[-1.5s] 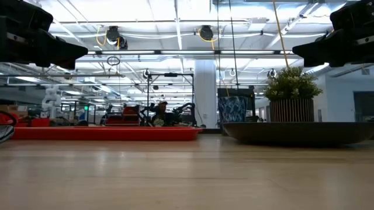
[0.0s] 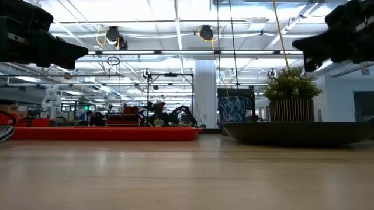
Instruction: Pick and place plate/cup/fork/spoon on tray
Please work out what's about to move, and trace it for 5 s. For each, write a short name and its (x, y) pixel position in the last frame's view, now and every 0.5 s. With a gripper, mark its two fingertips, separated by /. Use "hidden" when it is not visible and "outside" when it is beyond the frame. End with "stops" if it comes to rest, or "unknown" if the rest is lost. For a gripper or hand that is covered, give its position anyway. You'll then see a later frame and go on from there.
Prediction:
robot's left gripper: (88, 51)/(87, 51) (88, 51)/(87, 51) (88, 50)/(87, 49) (92, 44)/(91, 43) (90, 30)/(89, 28) outside (125, 36)/(124, 35) (133, 42)/(132, 41) (136, 39)/(135, 38) (138, 35)/(138, 34) (139, 34)/(138, 33)
robot's right gripper: (293, 51)/(293, 51) outside outside outside (237, 11)/(237, 11) (241, 43)/(241, 43) (248, 71)/(248, 71) (235, 77)/(236, 77) (228, 83)/(228, 81) (232, 94)/(231, 92) (233, 96)/(233, 95)

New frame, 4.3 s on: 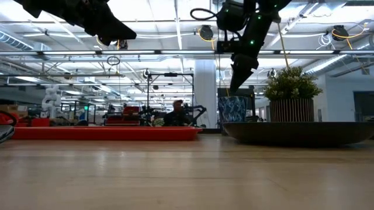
blue patterned cup: (233, 116) (233, 116) (232, 114) (228, 102) (211, 76) (190, 53) (175, 74) (179, 102) (181, 105) (184, 112) (183, 115)
robot's right gripper: (231, 92)/(231, 90) (233, 95)/(232, 93) (234, 106)/(233, 105) (229, 101)/(229, 100) (208, 66)/(208, 66) (188, 47)/(188, 47) (174, 69)/(174, 69) (179, 95)/(179, 95) (180, 96)/(180, 96) (182, 108)/(182, 108) (181, 109)/(181, 109)

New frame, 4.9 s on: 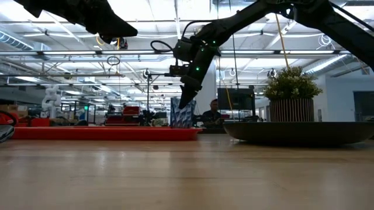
robot's left gripper: (138, 34)/(138, 33) (138, 34)/(138, 33) (138, 34)/(138, 33) (137, 34)/(136, 34) (136, 35)/(136, 34) (136, 35)/(136, 34) (136, 35)/(136, 34) (136, 35)/(136, 34) (139, 51)/(139, 50) (149, 63)/(149, 62) (151, 60)/(150, 59)
robot's right gripper: (181, 109)/(181, 109) (176, 107)/(177, 106) (171, 101)/(174, 100) (170, 71)/(173, 71) (187, 36)/(188, 41) (216, 15)/(213, 25) (253, 23)/(246, 34) (306, 64)/(293, 73) outside/(347, 101) outside/(348, 116) (373, 129)/(361, 128)

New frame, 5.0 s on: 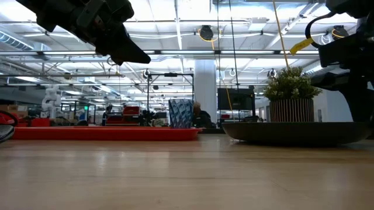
dark round plate: (299, 133) (288, 107) (251, 53) (222, 35) (210, 36) (211, 45) (211, 46) (208, 42) (194, 43) (172, 61) (149, 81)
robot's left gripper: (151, 60)/(150, 59) (157, 48)/(157, 47) (159, 28)/(155, 25) outside (160, 1)/outside (157, 24)/(132, 16) (153, 26)/(132, 21) (140, 24)/(138, 24) (144, 24)/(143, 24) (122, 47)/(122, 47) (116, 58)/(116, 58)
robot's right gripper: (373, 129)/(361, 128) (352, 91)/(351, 91) (311, 23)/(311, 23) (279, 14)/(279, 14) (273, 25)/(273, 25) (282, 22)/(282, 22) (281, 22)/(281, 22) (277, 23)/(276, 23) outside/(233, 1) outside outside

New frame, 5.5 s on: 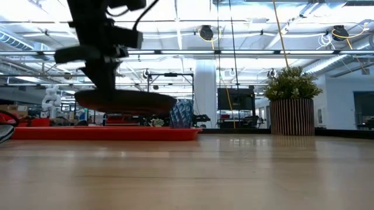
dark round plate: (126, 102) (130, 115) (133, 122) (136, 124) (138, 125) stops
robot's left gripper: (113, 100)/(113, 100) (118, 120)/(118, 120) (125, 121)/(125, 121) (127, 121)/(126, 122) (131, 119)/(128, 122) (139, 98)/(137, 100) (154, 68)/(153, 67) (151, 36)/(150, 30) outside outside outside
robot's right gripper: outside outside outside outside outside outside (262, 18)/(253, 25) (269, 33)/(258, 43) outside/(331, 53) outside outside

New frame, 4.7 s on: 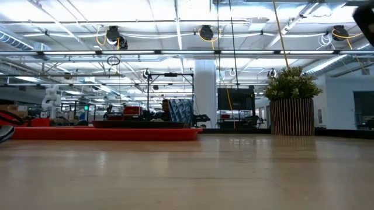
fork with orange handle: hidden hidden hidden (367, 157) (336, 131) (290, 120) (265, 117) (250, 108) (242, 103) (240, 98) (237, 93)
robot's left gripper: outside outside outside outside outside (221, 40)/(237, 27) (235, 95)/(255, 91) (241, 103)/(254, 103) (242, 103)/(249, 105) (241, 108)/(243, 108) (238, 92)/(240, 92)
robot's right gripper: outside outside outside outside (362, 129)/(362, 129) (305, 122)/(305, 122) (280, 120)/(280, 120) (265, 112)/(265, 112) (256, 108)/(256, 108) (254, 108)/(254, 108) (250, 87)/(248, 88)

